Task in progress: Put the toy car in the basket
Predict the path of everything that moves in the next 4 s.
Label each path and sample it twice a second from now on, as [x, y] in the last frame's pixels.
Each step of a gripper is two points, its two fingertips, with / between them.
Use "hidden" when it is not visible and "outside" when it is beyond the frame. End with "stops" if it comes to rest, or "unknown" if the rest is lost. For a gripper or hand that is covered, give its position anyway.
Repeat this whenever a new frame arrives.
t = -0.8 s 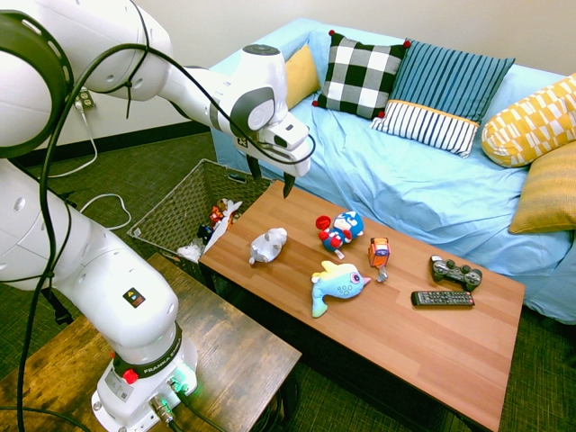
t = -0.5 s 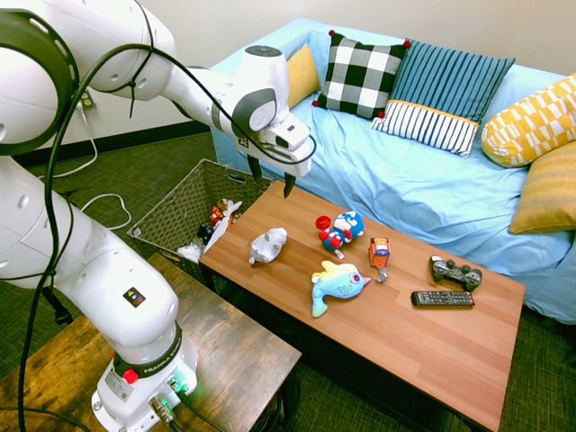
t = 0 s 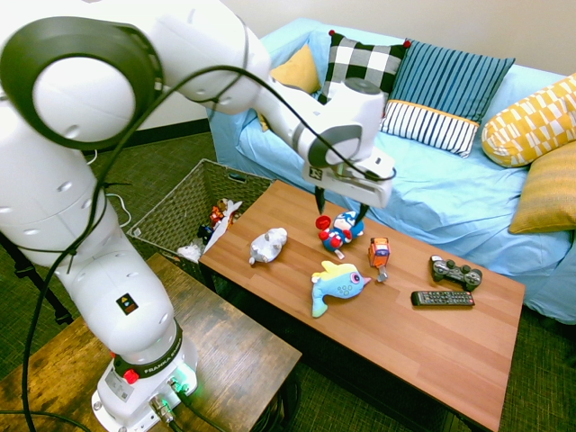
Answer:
orange toy truck: [379, 256] [379, 256] [379, 256] [379, 256] [379, 256] [382, 252] [386, 231] [266, 187] [162, 149]
gripper: [353, 221]/[323, 210] [396, 246]/[368, 241] [399, 251]/[373, 247] [391, 256]/[366, 255] [390, 258]/[366, 258] [390, 257]/[375, 257] [396, 241]/[383, 242] [315, 182]/[302, 185] [170, 148]/[155, 152]

